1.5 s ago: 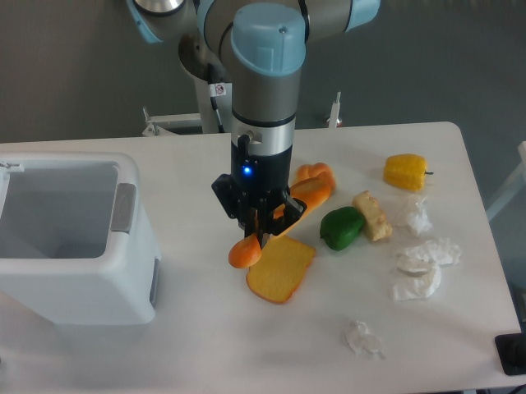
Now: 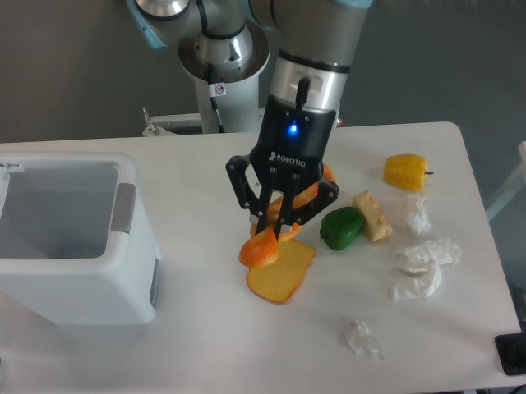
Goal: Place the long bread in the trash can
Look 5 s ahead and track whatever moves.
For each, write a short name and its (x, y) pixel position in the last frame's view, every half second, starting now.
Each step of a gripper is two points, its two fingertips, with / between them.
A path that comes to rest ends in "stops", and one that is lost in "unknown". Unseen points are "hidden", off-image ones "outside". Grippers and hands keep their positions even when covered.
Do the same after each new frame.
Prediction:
long orange bread: (279, 225) (244, 209) (204, 184) (162, 162) (119, 148) (85, 142) (53, 139) (36, 153) (32, 168) (30, 177) (30, 185)
gripper: (273, 248)/(258, 243) (238, 225)/(222, 219) (200, 192)/(184, 185) (149, 163)/(132, 155) (101, 152)/(84, 142) (59, 146)/(43, 135) (21, 135)/(6, 122) outside outside outside outside

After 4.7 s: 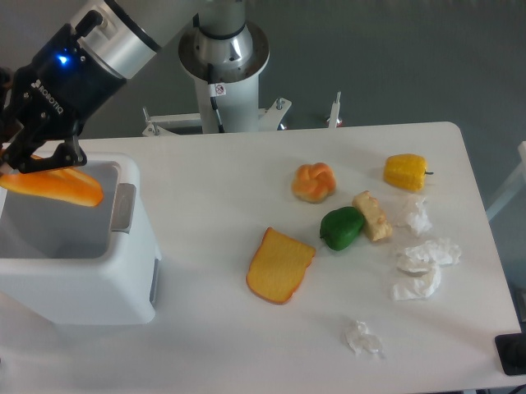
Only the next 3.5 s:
long orange bread: (29, 181) (31, 188) (37, 193) (48, 237) hidden hidden (102, 240) (102, 240)
gripper: outside outside outside (15, 221)/outside (19, 222)/outside (48, 229)/outside (138, 241)/(74, 199) (172, 242)/(108, 208)

